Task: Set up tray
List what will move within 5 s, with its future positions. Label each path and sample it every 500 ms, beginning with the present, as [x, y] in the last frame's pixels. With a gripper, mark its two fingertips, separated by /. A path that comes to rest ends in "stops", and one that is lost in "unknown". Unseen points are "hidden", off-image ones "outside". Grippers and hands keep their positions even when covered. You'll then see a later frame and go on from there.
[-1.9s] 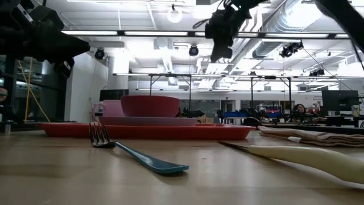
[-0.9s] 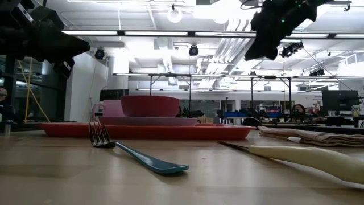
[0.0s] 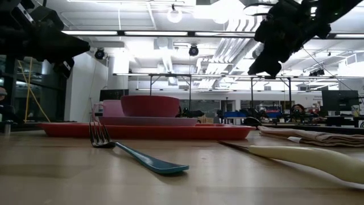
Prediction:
folded beige cloth napkin: [313, 136] [313, 136] [313, 136] [313, 136] [313, 136] [313, 136] [313, 136] [313, 137] [313, 137] [311, 136] [280, 125]
robot's right gripper: [249, 70]/[249, 72] [268, 89]/[267, 90] [276, 99]/[275, 100] [279, 103]/[277, 104] [268, 106]/[267, 108] [278, 117]/[276, 119] [286, 132]/[283, 132] [289, 138]/[285, 138] [287, 138]/[286, 138] [284, 134]/[284, 134] [261, 110]/[261, 110]

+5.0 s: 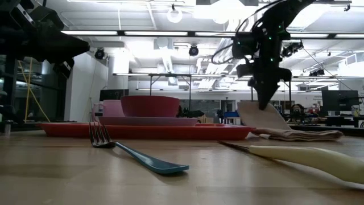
folded beige cloth napkin: [280, 125] [275, 123] [271, 118] [268, 111] [263, 105] [249, 109] [242, 120] [239, 120] [235, 121] [231, 122] [225, 123]
robot's right gripper: [261, 110]/[261, 110] [249, 104]/[249, 104] [253, 102]/[253, 102] [260, 76]/[260, 76] [249, 66]/[249, 66] [231, 77]/[231, 77] [221, 105]/[221, 105] [218, 112]/[218, 112] [217, 117]/[217, 117] [208, 119]/[208, 119] [206, 123]/[206, 123]

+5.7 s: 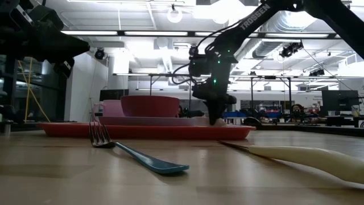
robot's left gripper: [90, 50]/[87, 46] [90, 50]/[87, 46] [90, 50]/[87, 46] [90, 50]/[87, 46] [90, 50]/[87, 46] [90, 50]/[87, 46] [90, 50]/[87, 46] [90, 50]/[87, 46] [90, 50]/[87, 46] [88, 49]/[86, 45] [65, 21]/[61, 15]
robot's right gripper: [212, 125]/[212, 125] [212, 125]/[212, 125] [212, 125]/[212, 125] [211, 125]/[214, 125] [209, 113]/[213, 112] [213, 102]/[217, 102] [219, 91]/[222, 91] [227, 80]/[230, 81] [233, 59]/[236, 61] [242, 43]/[245, 46] [257, 15]/[259, 21]

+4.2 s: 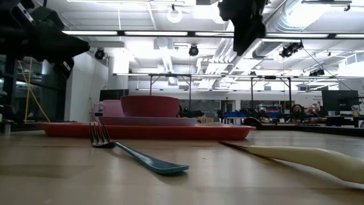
robot's left gripper: [90, 50]/[88, 46] [78, 40]/[75, 35] [60, 17]/[55, 10] [68, 22]/[63, 15] [68, 26]/[64, 19] [68, 24]/[64, 17] [78, 29]/[74, 23] [78, 29]/[74, 22] [78, 9]/[75, 3] [82, 15]/[79, 9] [105, 15]/[105, 8]
robot's right gripper: [236, 52]/[238, 54] [247, 33]/[250, 37] [270, 5]/[272, 11] [283, 1]/[285, 5] [286, 12]/[288, 16] [291, 44]/[292, 50] [290, 55]/[291, 61] [299, 66]/[301, 71] [302, 64]/[303, 69] [303, 64]/[303, 69] [304, 66]/[305, 72]

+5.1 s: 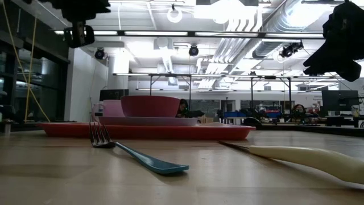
robot's left gripper: [109, 12]/[108, 5] [107, 11]/[110, 3] [113, 20]/[119, 13] [106, 47]/[114, 40] [104, 52]/[112, 45] [102, 75]/[111, 70] [148, 89]/[156, 84] [113, 65]/[123, 63] [101, 90]/[112, 88] [110, 91]/[120, 88] [112, 93]/[123, 91]

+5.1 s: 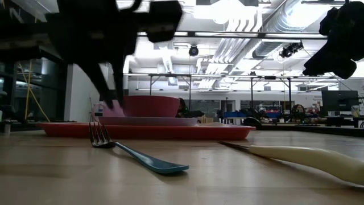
robot's left gripper: [111, 105]/[123, 102] [125, 129]/[138, 125] [123, 124]/[137, 120] [144, 124]/[159, 118] [116, 129]/[176, 108] [100, 139]/[161, 128] [82, 141]/[141, 136] [97, 142]/[151, 134] [88, 141]/[147, 135] [85, 148]/[146, 143] [82, 148]/[142, 144]

